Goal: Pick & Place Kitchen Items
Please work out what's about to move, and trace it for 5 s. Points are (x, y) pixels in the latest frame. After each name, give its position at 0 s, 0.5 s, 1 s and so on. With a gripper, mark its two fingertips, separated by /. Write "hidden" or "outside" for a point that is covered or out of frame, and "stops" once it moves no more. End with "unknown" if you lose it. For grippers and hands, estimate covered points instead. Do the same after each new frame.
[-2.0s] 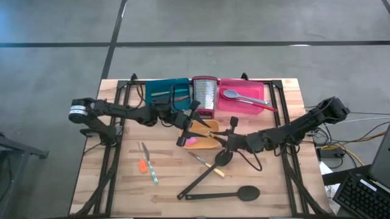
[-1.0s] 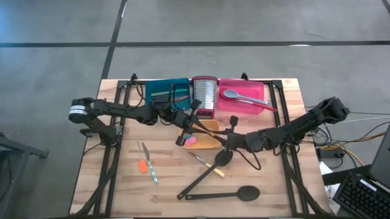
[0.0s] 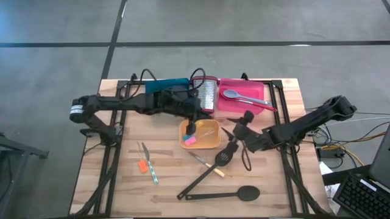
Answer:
yellow silicone brush: (206, 119) (202, 123) (200, 128) (199, 133) (198, 135) (199, 135) (199, 135) (199, 135) hidden (199, 135) (199, 135)
robot's left gripper: (210, 115)/(210, 116) (210, 121)/(210, 121) (209, 127)/(209, 128) (209, 130)/(209, 130) (208, 130)/(208, 130) (208, 128)/(209, 131) (209, 123)/(209, 129) (208, 130)/(208, 136) (205, 147)/(204, 155) (192, 156)/(191, 163) (163, 154)/(162, 161)
robot's right gripper: (221, 128)/(226, 119) (227, 127)/(232, 119) (228, 126)/(232, 120) (228, 126)/(232, 120) (228, 127)/(232, 120) (228, 126)/(232, 120) (229, 126)/(232, 121) (229, 125)/(231, 121) (229, 125)/(231, 122) (228, 127)/(230, 122) (227, 129)/(230, 122)

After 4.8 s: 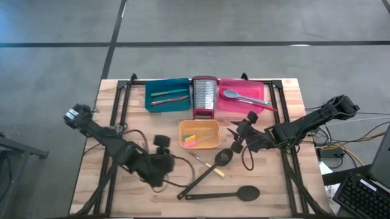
knife with teal patterned handle: (150, 164) (150, 164) (150, 164) (150, 164) (150, 164) (154, 161) (166, 157) (173, 151) (175, 143) (177, 139) (178, 139)
robot's left gripper: (176, 156)/(175, 163) (151, 157)/(150, 163) (154, 165)/(151, 171) (154, 172)/(151, 177) (154, 171)/(151, 176) (159, 171)/(158, 172) (174, 166)/(173, 167) (178, 156)/(178, 157) (173, 140)/(173, 142) stops
robot's right gripper: (227, 128)/(230, 122) (227, 129)/(231, 122) (227, 129)/(231, 122) (227, 129)/(231, 122) (227, 129)/(231, 122) (227, 129)/(231, 122) (227, 128)/(230, 123) (226, 127)/(229, 123) (214, 135)/(215, 132) (196, 141)/(197, 132) (183, 141)/(184, 130)

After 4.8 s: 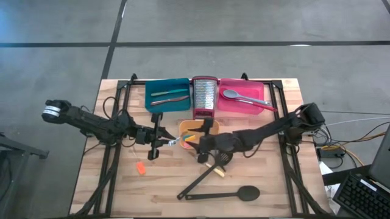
knife with teal patterned handle: (177, 139) (179, 139) (180, 138) (185, 135) (198, 132) (209, 134) (212, 136) (212, 136) (213, 136) (212, 136) (209, 133)
robot's left gripper: (175, 140)/(175, 142) (175, 140)/(175, 142) (175, 141)/(175, 142) (174, 134)/(173, 141) (180, 131)/(179, 138) (190, 126)/(188, 132) (201, 128)/(199, 134) (200, 130)/(198, 136) (200, 130)/(198, 135) (200, 131)/(199, 133) (197, 131)/(196, 134)
robot's right gripper: (186, 141)/(188, 130) (181, 139)/(182, 129) (181, 133)/(182, 131) (185, 131)/(185, 129) (207, 134)/(208, 132) (226, 139)/(226, 137) stops

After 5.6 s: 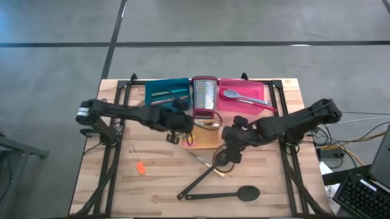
knife with teal patterned handle: (199, 123) (180, 91) (173, 87) (169, 91) (165, 97) (165, 98) (167, 96) stops
robot's left gripper: (185, 119)/(185, 121) (162, 91)/(162, 94) (152, 91)/(153, 93) (154, 94)/(155, 96) (155, 100)/(155, 101) (155, 102)/(155, 104) (152, 99)/(155, 106) (151, 89)/(155, 96) (159, 97)/(162, 106) (164, 121)/(165, 132) (170, 128)/(171, 138)
robot's right gripper: (224, 145)/(227, 135) (238, 137)/(240, 130) (243, 132)/(245, 127) (244, 131)/(245, 128) (244, 131)/(245, 128) (244, 132)/(246, 127) (243, 132)/(246, 127) (243, 133)/(246, 126) (243, 133)/(245, 127) (233, 136)/(233, 132) (216, 150)/(216, 145)

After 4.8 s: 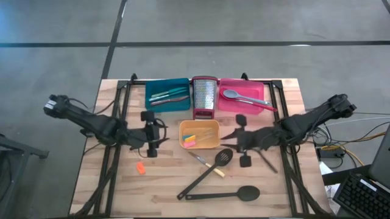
black solid serving spoon: (225, 195) (225, 195) (225, 195) (225, 196) (226, 199) (225, 201) (224, 200) (236, 191) (234, 175) (228, 161) (216, 158)
black slotted spoon: (207, 172) (207, 172) (207, 172) (207, 172) (207, 172) (207, 172) (207, 172) (207, 172) (203, 165) stops
robot's left gripper: (168, 127)/(169, 138) (171, 129)/(172, 139) (171, 129)/(172, 139) (170, 130)/(171, 140) (170, 131)/(171, 141) (170, 131)/(171, 141) (170, 131)/(171, 141) (170, 131)/(171, 141) (172, 130)/(173, 140) (180, 147)/(178, 158) (190, 150)/(187, 161)
robot's right gripper: (222, 144)/(221, 140) (217, 165)/(216, 162) (218, 190)/(218, 184) (218, 199)/(218, 189) (218, 203)/(218, 195) (217, 206)/(217, 198) (217, 205)/(217, 196) (230, 193)/(230, 190) (229, 175)/(230, 172) (226, 161)/(227, 158) (215, 160)/(215, 157)

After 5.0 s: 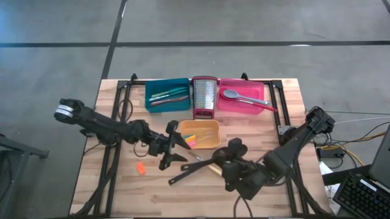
black solid serving spoon: (216, 158) (216, 170) (211, 174) (206, 168) (201, 162) (199, 162) (198, 155) (198, 136) (200, 118) (201, 108) (201, 103)
robot's left gripper: (190, 150)/(187, 161) (196, 161)/(191, 171) (188, 169)/(181, 178) (184, 172)/(177, 181) (183, 173)/(179, 179) (184, 175)/(183, 176) (192, 165)/(191, 166) (202, 130)/(202, 132) (207, 99)/(208, 101) (217, 97)/(217, 98) (216, 91)/(217, 92)
robot's right gripper: (215, 160)/(215, 157) (215, 171)/(214, 167) (211, 178)/(210, 175) (203, 171)/(202, 168) (200, 164)/(198, 161) (199, 161)/(198, 159) (207, 163)/(204, 154) (214, 147)/(215, 139) (219, 123)/(222, 120) (219, 115)/(228, 109) (218, 116)/(230, 108)

